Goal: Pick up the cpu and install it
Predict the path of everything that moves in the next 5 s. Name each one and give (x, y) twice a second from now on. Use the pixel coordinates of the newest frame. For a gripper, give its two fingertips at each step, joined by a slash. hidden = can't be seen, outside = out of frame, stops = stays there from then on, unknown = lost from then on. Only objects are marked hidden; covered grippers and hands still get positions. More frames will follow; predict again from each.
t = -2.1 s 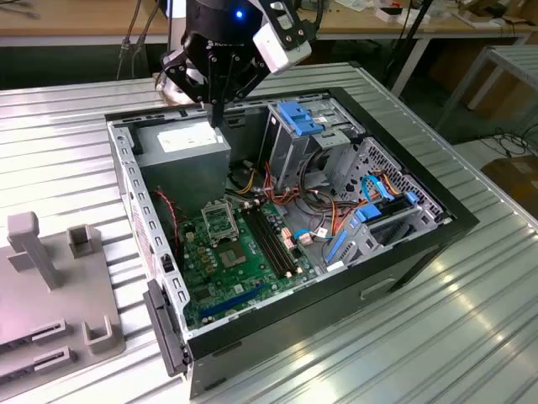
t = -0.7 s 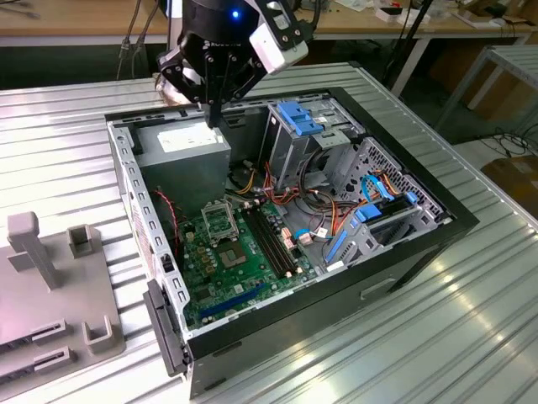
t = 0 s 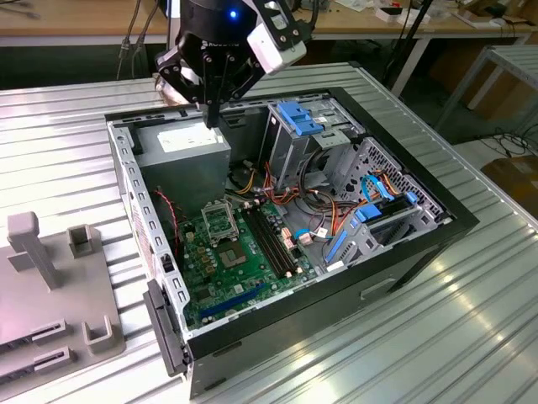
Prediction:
gripper: (210, 124)/(210, 124) (210, 124)/(209, 124) (208, 124)/(207, 124) (207, 124)/(206, 124) (206, 124)/(206, 124) (206, 124)/(205, 124) (202, 125)/(201, 125) (201, 125)/(200, 125) stops

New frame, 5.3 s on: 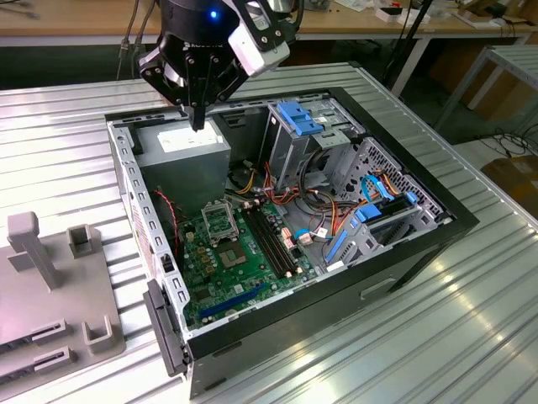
gripper: (197, 126)/(196, 126) (195, 126)/(195, 126) (194, 126)/(193, 126) (193, 126)/(192, 126) (191, 127)/(191, 127) (190, 127)/(189, 127) (189, 127)/(188, 127) (188, 127)/(187, 127) stops

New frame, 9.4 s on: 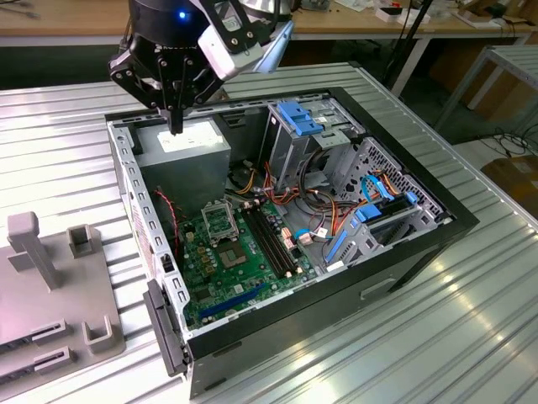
gripper: (175, 129)/(174, 129) (174, 129)/(173, 129) (172, 130)/(172, 130) (171, 130)/(170, 130) (167, 130)/(167, 130) (163, 131)/(163, 131) (160, 132)/(160, 132) (158, 132)/(157, 132) (156, 132)/(155, 132) (153, 133)/(152, 133) (150, 133)/(150, 133)

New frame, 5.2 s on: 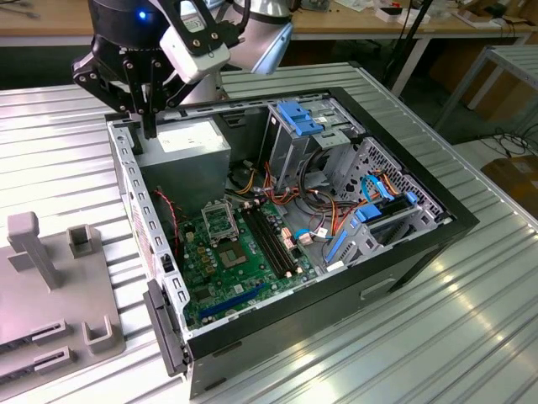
gripper: (149, 133)/(149, 133) (147, 134)/(146, 134) (144, 134)/(144, 134) (142, 134)/(142, 134) (140, 135)/(139, 135) (137, 135)/(137, 135) (135, 135)/(134, 135) (132, 136)/(132, 136) (130, 136)/(129, 136) (127, 137)/(127, 137) (125, 137)/(124, 137)

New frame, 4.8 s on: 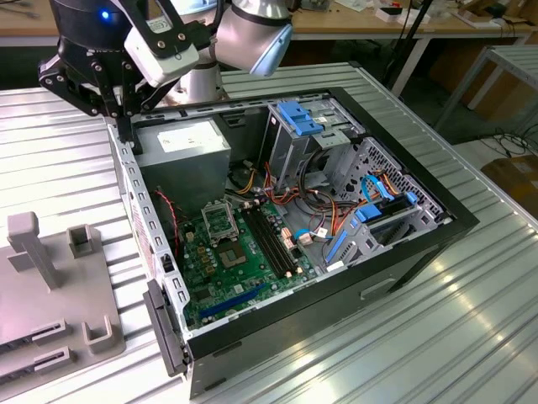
gripper: (126, 137)/(125, 137) (123, 137)/(123, 137) (121, 137)/(120, 138) (118, 138)/(118, 138) (116, 138)/(115, 138) (114, 139)/(113, 139) (111, 139)/(111, 139) (109, 139)/(108, 139) (106, 140)/(106, 140) (104, 140)/(103, 140) (101, 140)/(101, 141)

